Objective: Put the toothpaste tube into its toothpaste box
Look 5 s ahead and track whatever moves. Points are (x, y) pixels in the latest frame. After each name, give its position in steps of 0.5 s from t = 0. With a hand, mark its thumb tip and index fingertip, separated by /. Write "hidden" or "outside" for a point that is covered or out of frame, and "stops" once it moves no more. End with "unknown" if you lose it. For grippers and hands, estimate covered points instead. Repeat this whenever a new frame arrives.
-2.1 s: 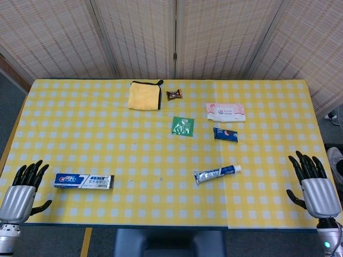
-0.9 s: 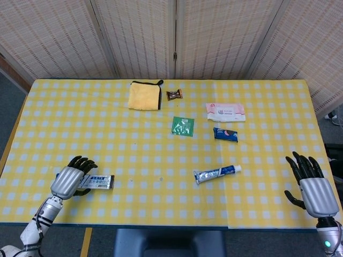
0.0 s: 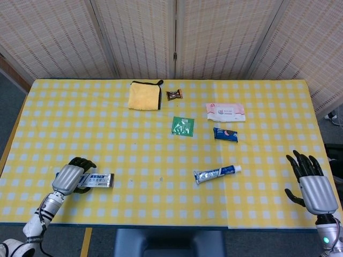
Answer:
blue and silver toothpaste box: (84, 180) (84, 180) (84, 178) (84, 178) (85, 178) (90, 182) (87, 183) (84, 183) (81, 183) (79, 182) (76, 182)
left robot hand: (90, 188)/(96, 167) (89, 188)/(95, 169) (88, 186)/(91, 170) (89, 185)/(89, 170) (90, 185)/(90, 170) (94, 189)/(95, 175) (92, 190)/(92, 175) (88, 190)/(88, 175) (87, 190)/(86, 175) (84, 189)/(83, 174) (80, 190)/(79, 175)
right robot hand: (286, 190)/(287, 156) (286, 189)/(287, 155) (286, 189)/(287, 155) (285, 189)/(287, 156) (282, 188)/(282, 156) (269, 178)/(262, 157) (246, 177)/(238, 162) (225, 179)/(216, 165) (215, 179)/(204, 167) (210, 181)/(200, 168) (206, 180)/(196, 168)

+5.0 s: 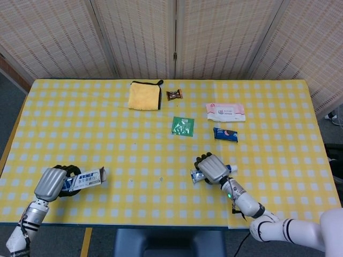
blue and silver toothpaste box: (76, 182) (75, 182) (76, 182) (87, 181) (109, 177) (134, 180) (145, 180) (152, 184) (154, 183) stops
toothpaste tube with white cap: (213, 172) (211, 168) (208, 161) (202, 147) (193, 138) (191, 138) (184, 140) (182, 139) (176, 141) (171, 140) (165, 145)
left robot hand: (80, 190)/(79, 175) (80, 190)/(78, 175) (82, 189)/(79, 175) (92, 187)/(89, 173) (113, 183)/(110, 168) (137, 187)/(134, 171) (147, 186)/(144, 171) (152, 192)/(151, 172) (153, 192)/(153, 171) (155, 190)/(154, 170) (155, 189)/(153, 169)
right robot hand: (206, 180)/(196, 168) (204, 174)/(197, 162) (202, 165)/(200, 154) (198, 150)/(204, 137) (197, 136)/(207, 118) (197, 134)/(202, 118) (189, 135)/(197, 117) (184, 134)/(191, 113) (177, 137)/(182, 116) (172, 136)/(177, 114) (164, 141)/(168, 119)

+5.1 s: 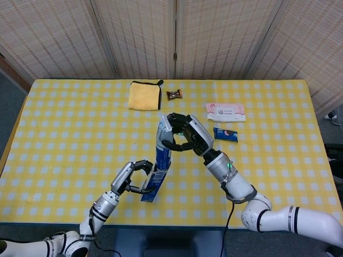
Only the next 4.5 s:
blue and silver toothpaste box: (155, 182) (151, 183) (151, 183) (150, 182) (144, 176) (134, 173) (117, 172) (120, 176) (124, 177) (125, 176)
toothpaste tube with white cap: (163, 146) (158, 155) (158, 155) (154, 165) (145, 174) hidden hidden hidden hidden hidden
left robot hand: (155, 188)/(153, 169) (151, 187)/(147, 166) (150, 187)/(146, 165) (150, 187)/(145, 165) (145, 185)/(140, 162) (135, 181)/(132, 163) (121, 179)/(118, 163) (124, 183)/(125, 168) (126, 186)/(130, 160) (95, 185)/(97, 153)
right robot hand: (162, 142)/(166, 120) (159, 155)/(162, 128) (159, 154)/(152, 135) (161, 157)/(153, 114) (174, 153)/(169, 107) (202, 157)/(200, 108) (221, 167)/(219, 120) (223, 166)/(221, 120) (228, 167)/(227, 121) (248, 171)/(247, 130)

